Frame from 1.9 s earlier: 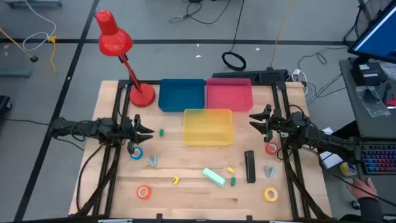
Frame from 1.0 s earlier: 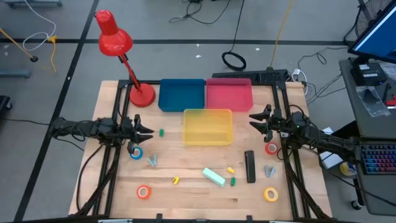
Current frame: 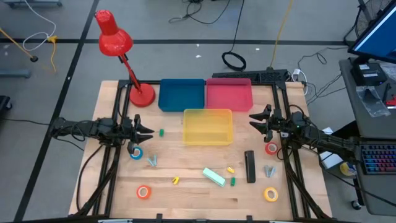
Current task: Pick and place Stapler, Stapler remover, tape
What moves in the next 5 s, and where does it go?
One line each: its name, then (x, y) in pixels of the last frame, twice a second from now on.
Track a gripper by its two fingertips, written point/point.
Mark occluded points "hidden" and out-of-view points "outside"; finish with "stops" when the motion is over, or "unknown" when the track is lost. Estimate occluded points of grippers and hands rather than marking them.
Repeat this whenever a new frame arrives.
robot's left gripper: (155, 133)/(154, 137) (155, 133)/(154, 137) (155, 133)/(154, 137) (154, 126)/(154, 130) stops
robot's right gripper: (249, 123)/(249, 117) (249, 118)/(250, 114) (251, 112)/(250, 111) (266, 113)/(262, 109) (242, 138)/(240, 134) (258, 155)/(259, 155) (273, 161)/(274, 161) (270, 167)/(271, 167) (268, 164)/(268, 164) (264, 165)/(268, 164) (252, 172)/(260, 172)

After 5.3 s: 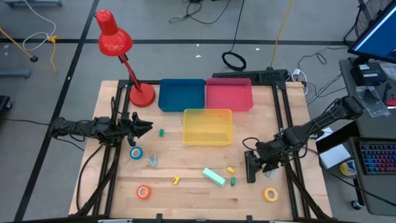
black stapler: (250, 167) (250, 167) (250, 167) (250, 167) (250, 167) (250, 167) (249, 167) (249, 167) (243, 154) (237, 140) (227, 126)
robot's right gripper: (255, 173)/(263, 173) (251, 173)/(259, 173) (249, 169)/(258, 169) (247, 171)/(256, 170) (249, 170)/(258, 170) (250, 173)/(259, 172) (248, 174)/(257, 172) (250, 173)/(257, 170) (252, 172)/(257, 170) (248, 153)/(253, 149) (237, 135)/(240, 130)

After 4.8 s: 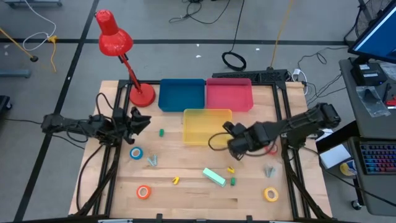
black stapler: (233, 133) (217, 116) (211, 108) (209, 107) (207, 109) (205, 110) stops
robot's left gripper: (152, 118)/(151, 122) (168, 111)/(169, 116) (188, 107)/(190, 112) (201, 101)/(203, 109) (204, 104)/(206, 116) (203, 105)/(205, 117) (206, 108)/(206, 120) (207, 109)/(207, 121) (205, 110)/(206, 121) (203, 111)/(204, 122) (204, 113)/(204, 119)
robot's right gripper: (242, 142)/(246, 137) (227, 124)/(229, 119) (223, 112)/(223, 106) (220, 107)/(220, 101) (217, 110)/(217, 104) (214, 114)/(214, 108) (213, 116)/(213, 110) (212, 118)/(212, 112) stops

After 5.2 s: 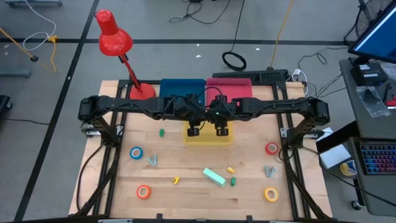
black stapler: (202, 112) (195, 104) (187, 96) (183, 90) stops
robot's left gripper: (204, 113)/(204, 119) (192, 107)/(193, 112) (177, 88)/(180, 92) (183, 88)/(185, 93) (182, 84)/(184, 89) (181, 85)/(182, 89) (182, 87)/(183, 92) (178, 83)/(181, 90) (177, 85)/(180, 93) (182, 120)/(184, 129) (177, 134)/(178, 144)
robot's right gripper: (212, 121)/(212, 114) (215, 122)/(215, 108) (218, 115)/(220, 101) (222, 116)/(224, 103) (222, 116)/(224, 103) (221, 116)/(224, 103) (220, 116)/(224, 103) (219, 115)/(222, 102) (221, 117)/(224, 104) (216, 142)/(219, 130) (215, 176)/(217, 163)

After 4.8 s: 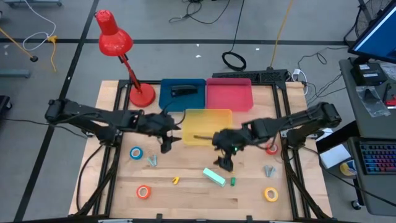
robot's left gripper: (181, 130)/(182, 139) (168, 134)/(170, 143) (166, 133)/(168, 142) stops
robot's right gripper: (213, 165)/(215, 152) (215, 183)/(219, 171) (216, 181)/(223, 171) (217, 182)/(223, 172) (216, 183)/(222, 172) (220, 183)/(225, 172) (219, 180)/(224, 170) (220, 179)/(222, 168) (219, 180)/(218, 168) (217, 179)/(215, 167) (219, 175)/(218, 168)

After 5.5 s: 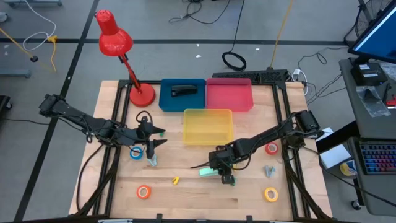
mint green stapler: (211, 172) (207, 160) (203, 149) (199, 138) (199, 139) (199, 138) (196, 129) (190, 98) (187, 91) (188, 95) (188, 97)
robot's left gripper: (166, 131)/(168, 140) (171, 131)/(172, 142) (181, 132)/(183, 143) (193, 130)/(193, 141) (198, 130)/(198, 141) (198, 136)/(198, 141) (186, 125)/(187, 130) (188, 97)/(190, 102) (188, 90)/(189, 94) (190, 94)/(191, 98) (189, 94)/(190, 99)
robot's right gripper: (219, 174)/(218, 169) (211, 165)/(211, 160) (204, 147)/(205, 142) (204, 142)/(205, 138) (203, 143)/(204, 138) (203, 145)/(204, 140) (209, 150)/(211, 141) (219, 147)/(221, 139) (226, 143)/(228, 135) (227, 138)/(229, 130) (227, 138)/(229, 130)

